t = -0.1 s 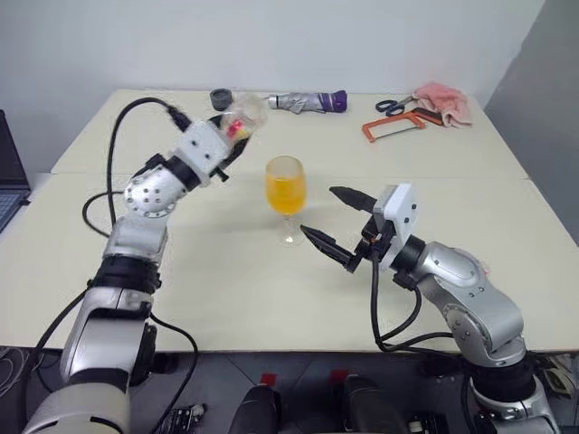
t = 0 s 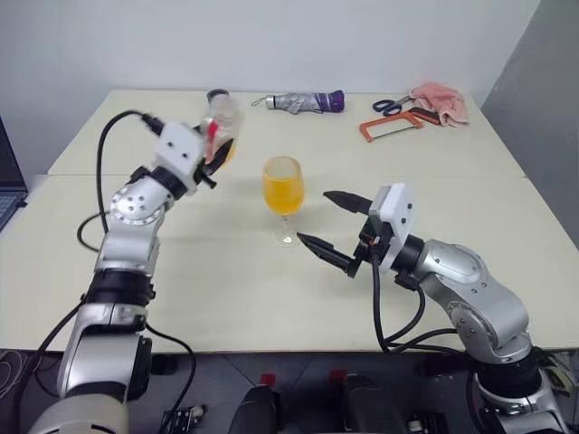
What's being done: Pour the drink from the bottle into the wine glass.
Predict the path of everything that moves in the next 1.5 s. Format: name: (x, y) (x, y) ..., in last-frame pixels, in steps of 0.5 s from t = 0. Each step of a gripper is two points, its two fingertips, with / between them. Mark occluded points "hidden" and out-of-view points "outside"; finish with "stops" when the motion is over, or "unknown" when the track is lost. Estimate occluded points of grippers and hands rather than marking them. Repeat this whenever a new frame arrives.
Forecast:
clear plastic bottle of orange drink: (220, 130) (208, 152) (197, 174) (187, 192)
left gripper: (204, 125)/(233, 138) (193, 155)/(225, 168) (182, 186)/(216, 197) (171, 213)/(208, 223)
right gripper: (297, 233)/(323, 193) (299, 244)/(324, 205) (301, 255)/(326, 217) (313, 261)/(338, 228)

